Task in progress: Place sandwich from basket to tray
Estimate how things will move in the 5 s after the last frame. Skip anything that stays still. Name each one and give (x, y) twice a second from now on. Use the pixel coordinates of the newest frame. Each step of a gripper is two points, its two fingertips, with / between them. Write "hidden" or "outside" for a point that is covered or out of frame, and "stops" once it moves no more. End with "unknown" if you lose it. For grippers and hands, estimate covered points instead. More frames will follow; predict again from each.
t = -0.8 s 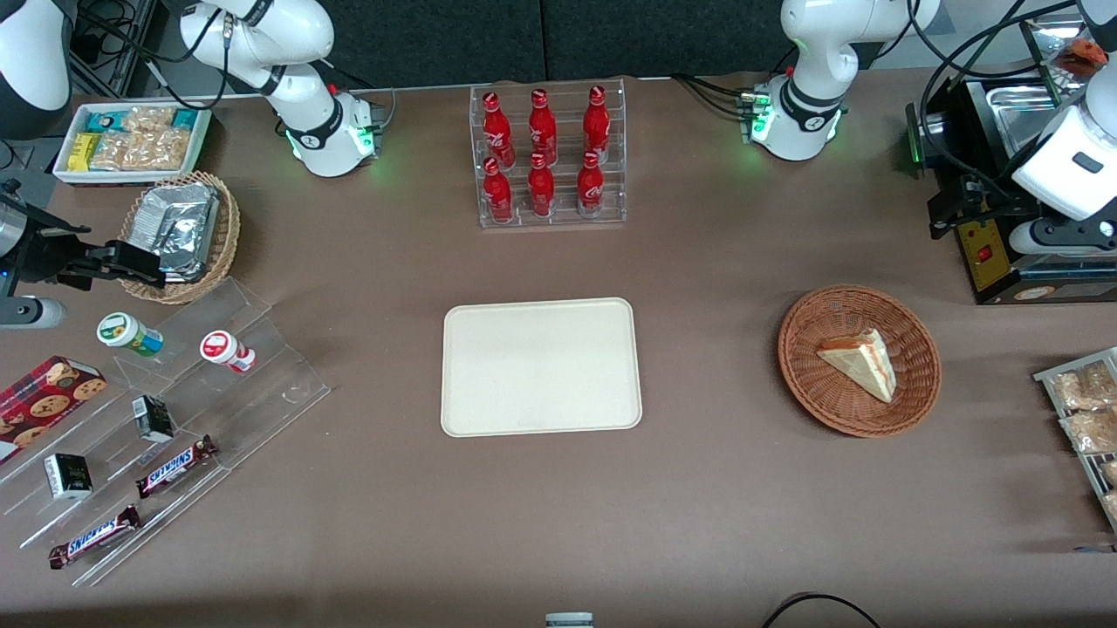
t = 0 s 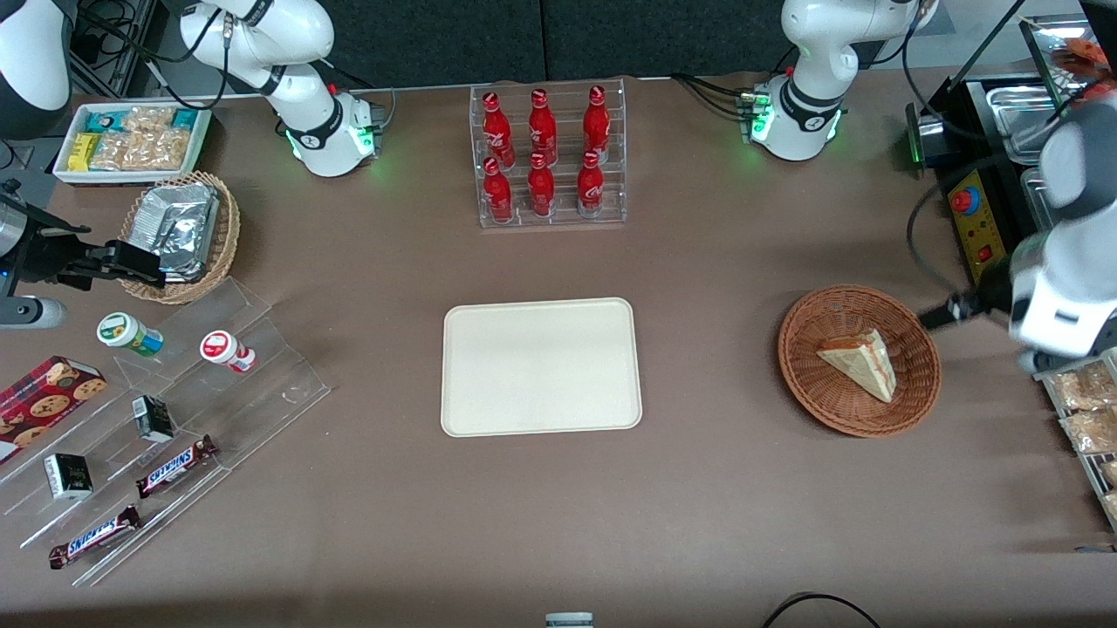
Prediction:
triangular sandwich: (862, 363) (862, 363) (861, 363) (849, 368) (825, 371) (729, 370) (634, 369) (566, 369) stops
gripper: (923, 321)/(978, 295) (857, 365)/(887, 328) (847, 372)/(872, 338) (856, 378)/(867, 363) (809, 358)/(819, 349) (664, 329)/(674, 325) (589, 356)/(599, 355) (562, 350)/(572, 350) (557, 361)/(565, 361) (542, 368)/(575, 365) (574, 369)/(626, 359)

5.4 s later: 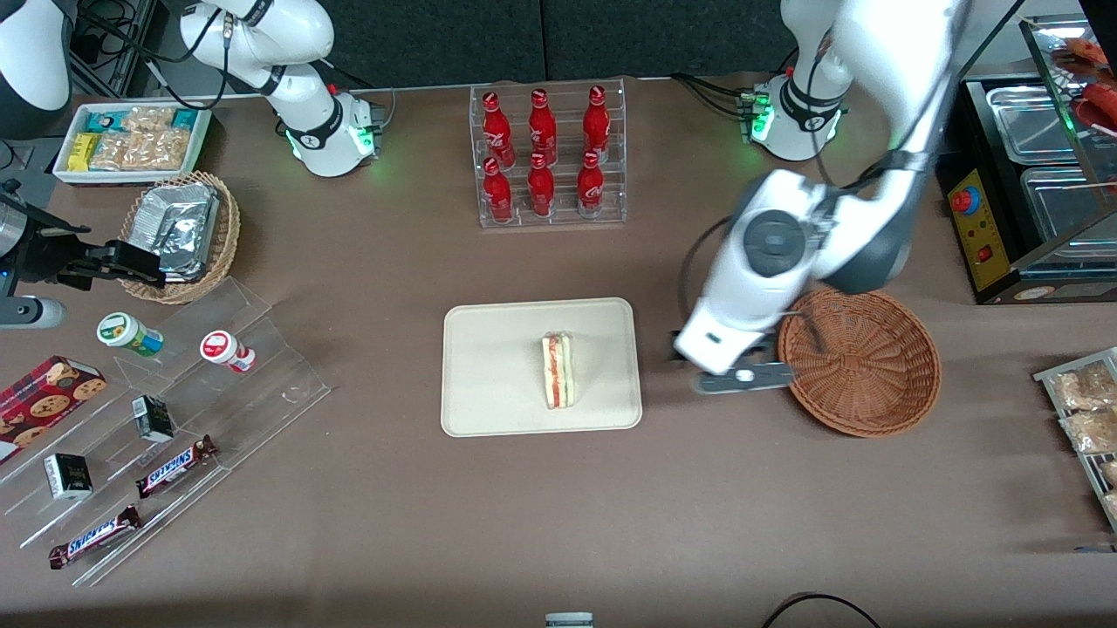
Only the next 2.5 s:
gripper: (686, 364)/(740, 358) (828, 335)/(885, 334) (898, 270)/(965, 267) (929, 237)/(1003, 233) (943, 234)/(1018, 229) (944, 234)/(1018, 229)

